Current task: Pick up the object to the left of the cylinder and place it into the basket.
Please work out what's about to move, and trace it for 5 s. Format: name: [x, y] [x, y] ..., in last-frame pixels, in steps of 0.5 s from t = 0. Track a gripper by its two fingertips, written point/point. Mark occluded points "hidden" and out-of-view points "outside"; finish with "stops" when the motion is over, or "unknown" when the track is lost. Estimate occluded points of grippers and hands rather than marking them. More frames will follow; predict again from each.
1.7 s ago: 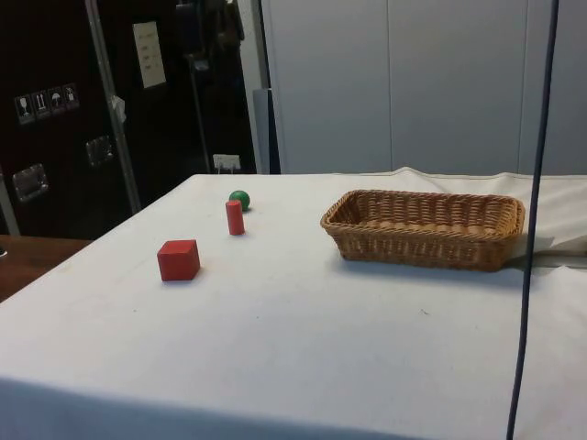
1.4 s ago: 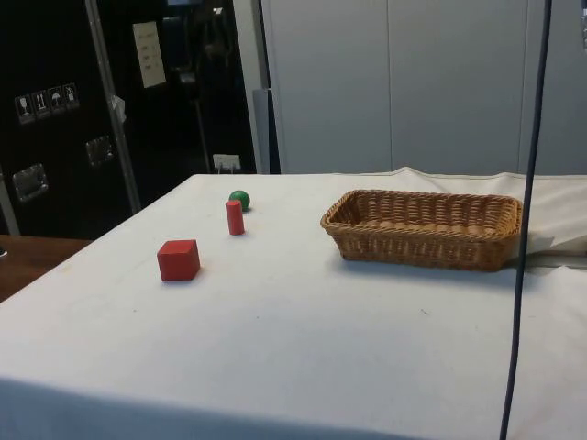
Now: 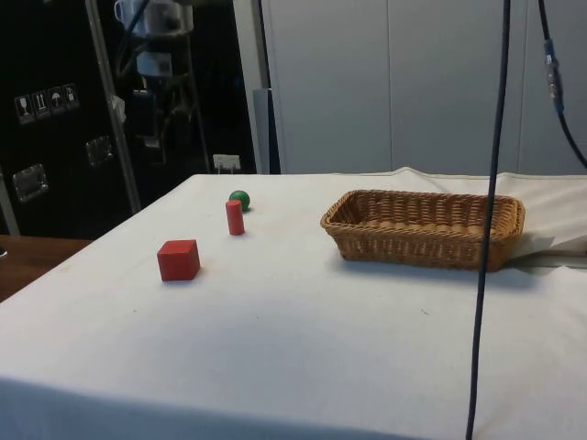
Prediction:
red cube: [179, 260] [179, 260] [179, 260] [179, 260] [179, 260] [179, 260] [178, 253] [178, 245] [185, 227] [202, 211] [223, 198]
black robot gripper: [156, 162]/[181, 145] [151, 183]/[175, 164] [151, 207]/[173, 185] [153, 232]/[173, 207] [159, 256]/[177, 229] [168, 268]/[183, 241] [172, 263]/[184, 240] [174, 254]/[183, 235] [182, 236]/[189, 219] [199, 220]/[205, 203] [221, 208]/[225, 192]

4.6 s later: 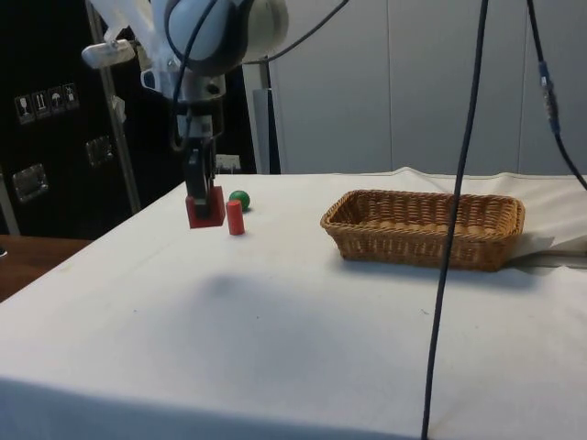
red cube: [205, 207] [227, 196] [249, 187] [273, 178] [302, 177] [330, 176] [358, 177] [375, 188] [381, 202] [386, 208] [390, 214]
black robot gripper: [203, 216]/[208, 200] [226, 206]/[230, 190] [249, 195]/[251, 180] [273, 186]/[273, 171] [305, 184]/[301, 169] [334, 183]/[327, 168] [363, 184]/[352, 170] [382, 197]/[368, 181] [388, 210]/[371, 192] [388, 211]/[368, 192] [389, 213]/[365, 192]

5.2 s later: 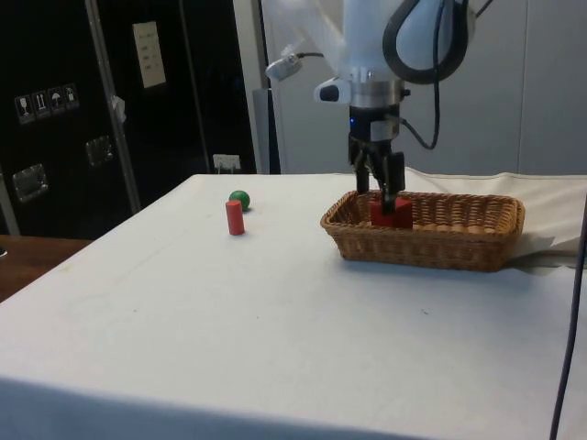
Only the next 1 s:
black robot gripper: [389, 214]/[363, 192] [362, 197]/[338, 177] [341, 184]/[318, 164]

